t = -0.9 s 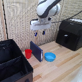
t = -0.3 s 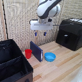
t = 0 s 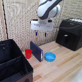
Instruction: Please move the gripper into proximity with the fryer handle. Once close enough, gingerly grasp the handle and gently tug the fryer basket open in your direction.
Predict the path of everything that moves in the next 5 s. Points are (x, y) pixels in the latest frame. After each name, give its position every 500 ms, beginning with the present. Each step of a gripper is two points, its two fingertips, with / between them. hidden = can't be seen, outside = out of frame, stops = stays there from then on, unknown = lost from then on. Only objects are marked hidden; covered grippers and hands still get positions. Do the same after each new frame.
gripper: (45, 36)/(37, 35) (46, 37)/(39, 36) (47, 38)/(41, 36) (49, 38)/(44, 36) (52, 38)/(47, 35) (57, 38)/(51, 36) (61, 37)/(55, 36) (67, 37)/(61, 35) (69, 37)/(63, 35) (68, 38)/(64, 36) (68, 39)/(65, 38)

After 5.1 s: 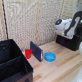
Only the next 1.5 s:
black air fryer basket: (70, 38) (69, 39) (68, 39) (64, 41)
gripper: (68, 39)/(65, 38) (67, 40)/(64, 39) (64, 40)/(62, 40) (60, 43)/(57, 42)

